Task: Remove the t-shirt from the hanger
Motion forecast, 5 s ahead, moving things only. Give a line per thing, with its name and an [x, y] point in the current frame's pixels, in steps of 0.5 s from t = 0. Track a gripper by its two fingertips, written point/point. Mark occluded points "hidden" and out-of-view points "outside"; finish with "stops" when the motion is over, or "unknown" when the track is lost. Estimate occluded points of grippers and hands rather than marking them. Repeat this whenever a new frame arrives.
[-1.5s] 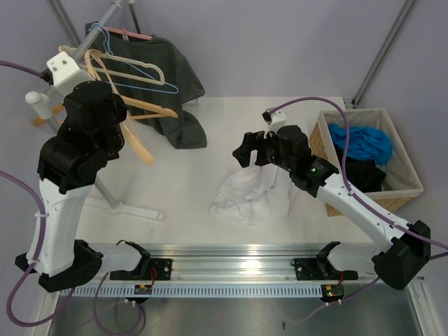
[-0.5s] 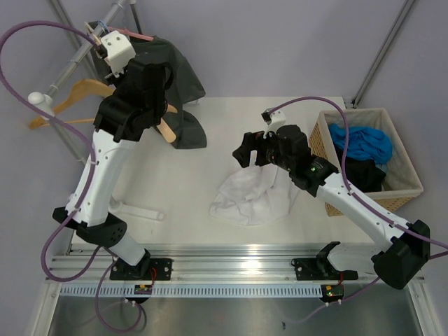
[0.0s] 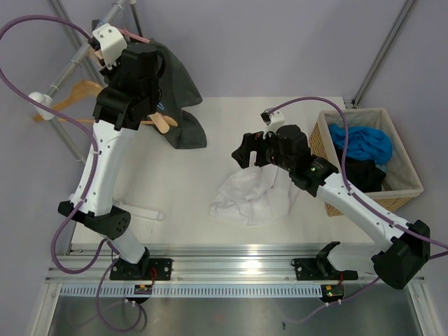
peach plastic hanger: [127, 90] [125, 89] [122, 89] [120, 90] [118, 88] [116, 86] [114, 85] [114, 82] stops
white t-shirt: [256, 192] [256, 192] [256, 192] [256, 192] [256, 192] [256, 192] [256, 192] [255, 188] [256, 175] [295, 114] [368, 113]
robot's left gripper: [117, 76]/[120, 75] [110, 71]/[112, 70] [110, 77]/[112, 75] [113, 80]/[116, 79] [104, 87]/[130, 71] [111, 85]/[140, 69] [179, 140]/[204, 142] [191, 175]/[212, 181] [197, 184]/[216, 191] stops
robot's right gripper: [233, 154]/[254, 148] [230, 156]/[251, 150] [230, 157]/[251, 150] [230, 158]/[251, 151] [230, 158]/[251, 151] [230, 158]/[250, 151] [242, 149]/[266, 150] [249, 182]/[271, 189] [255, 180]/[255, 180] [295, 102]/[295, 102] [374, 74]/[374, 74]

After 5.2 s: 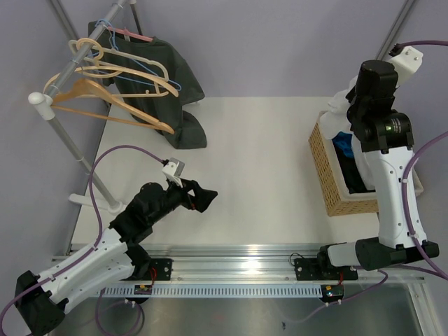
white t-shirt: [361, 129] [363, 145] [365, 161] stops
robot's left gripper: [199, 184]/[217, 192] [196, 185]/[215, 193] [194, 185]/[213, 192] [193, 185]/[213, 192] [193, 186]/[213, 193] [193, 186]/[213, 193] [197, 178]/[217, 185] [203, 137]/[226, 142] [206, 78]/[237, 78] [185, 59]/[213, 51] [165, 60]/[190, 49]
robot's right gripper: [367, 88]/[367, 88] [385, 106]/[385, 106] [359, 152]/[359, 152] [347, 154]/[350, 157] [348, 123]/[366, 142] [279, 124]/[298, 135] [253, 157]/[271, 160] [254, 157]/[272, 157] [254, 158]/[272, 159] [253, 159]/[271, 160] [249, 161]/[266, 162]

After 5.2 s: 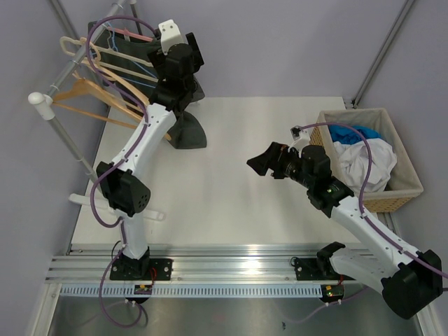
dark green t-shirt: [155, 85] [155, 85] [155, 85] [155, 85] [155, 85] [155, 85] [155, 84] [154, 82] [154, 79] [157, 78] [164, 82]
pink hanger: [129, 40] [129, 40] [129, 40] [129, 40] [129, 40] [129, 40] [128, 37] [129, 33] [130, 28] [134, 23] [141, 22]
robot's left gripper: [164, 60]/[188, 50] [161, 60]/[185, 50] [158, 57]/[179, 47] [161, 56]/[177, 49] [164, 54]/[172, 50] [159, 54]/[175, 48] [157, 51]/[169, 45] [161, 51]/[162, 51] [153, 41]/[154, 40] [152, 45]/[153, 44] [154, 41]/[155, 41]
robot's right gripper: [248, 161]/[265, 163] [247, 162]/[264, 163] [247, 161]/[263, 162] [247, 161]/[263, 162] [246, 162]/[262, 163] [245, 163]/[261, 164] [241, 166]/[257, 166] stops

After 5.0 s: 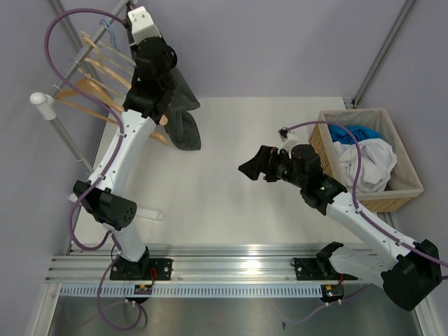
dark green t-shirt: [165, 83] [172, 83] [201, 102] [225, 133] [246, 170] [253, 178] [261, 171] [262, 167] [264, 166] [267, 157] [271, 163]
pink hanger: [141, 22] [165, 31] [197, 55] [242, 103] [262, 145] [271, 156] [277, 147] [279, 143] [288, 138] [305, 131] [305, 138]
robot's left gripper: [154, 41]/[155, 41] [159, 48]/[159, 47] [172, 59]/[173, 59] [208, 100]/[208, 100] [219, 141]/[219, 141] [223, 148]/[223, 149] [214, 150]/[223, 159] [209, 166]/[218, 174] [211, 170]/[211, 170] [193, 168]/[193, 168] [185, 166]/[191, 168]
robot's right gripper: [240, 167]/[257, 167] [240, 167]/[257, 167] [240, 167]/[257, 167] [257, 154]/[274, 148] [257, 137]/[270, 135] [264, 139]/[264, 139] [272, 126]/[272, 126] [273, 122]/[273, 122] [277, 119]/[277, 119] [303, 107]/[303, 107] [305, 109]/[305, 109]

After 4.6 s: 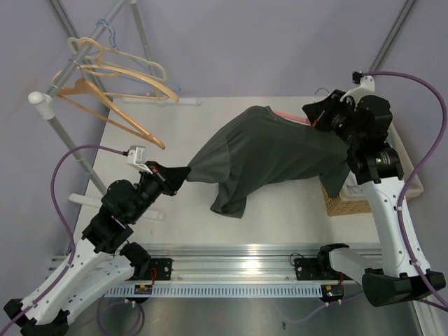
dark green t-shirt: [267, 155] [272, 164] [276, 173] [274, 172] [272, 172] [264, 172] [277, 171] [276, 174] [274, 176] [278, 174] [264, 173]
pink hanger: [308, 129] [304, 139] [300, 148] [298, 147] [297, 146] [301, 146] [305, 145] [298, 148] [293, 150] [291, 146] [293, 146]
robot's left gripper: [189, 168]/[189, 168] [186, 164]/[198, 169] [221, 160]/[228, 174] [223, 160]/[228, 179] [228, 170]/[228, 170] [181, 158]/[181, 158] [164, 159]/[164, 159] [202, 163]/[209, 172] [225, 159]/[232, 175] [237, 173]/[237, 173] [209, 154]/[209, 154]
robot's right gripper: [306, 106]/[306, 106] [301, 114]/[301, 114] [293, 129]/[293, 129] [292, 127]/[292, 127] [291, 125]/[291, 125] [297, 126]/[297, 126] [302, 122]/[302, 122] [292, 127]/[292, 127] [287, 131]/[287, 131] [287, 127]/[287, 127] [289, 125]/[289, 125]

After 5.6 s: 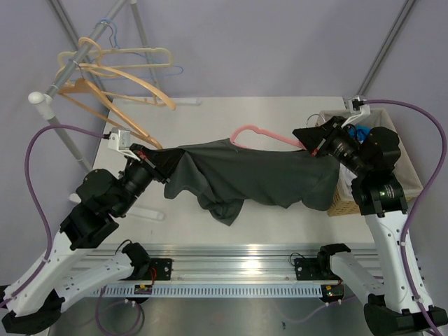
dark green t-shirt: [253, 178] [253, 178] [271, 182] [266, 189] [265, 190] [265, 191] [265, 191] [266, 192] [266, 191] [262, 188] [253, 180]
pink hanger: [287, 147] [284, 137] [275, 145] [266, 165] [262, 170] [262, 171] [264, 176] [265, 180] [265, 179] [257, 170] [240, 157]
robot's left gripper: [182, 148]/[182, 148] [191, 153]/[191, 153] [202, 155]/[220, 168] [215, 147]/[231, 164] [236, 168]/[242, 173] [235, 171]/[242, 177] [233, 171]/[242, 181] [230, 171]/[240, 183] [234, 182]/[237, 187] [232, 182]/[232, 182] [211, 171]/[212, 171]
robot's right gripper: [296, 130]/[296, 130] [293, 118]/[293, 118] [279, 124]/[279, 124] [257, 151]/[257, 151] [254, 152]/[254, 152] [254, 154]/[254, 154] [255, 158]/[255, 158] [254, 165]/[254, 165] [255, 162]/[255, 162] [248, 161]/[263, 151] [258, 157]/[276, 147]

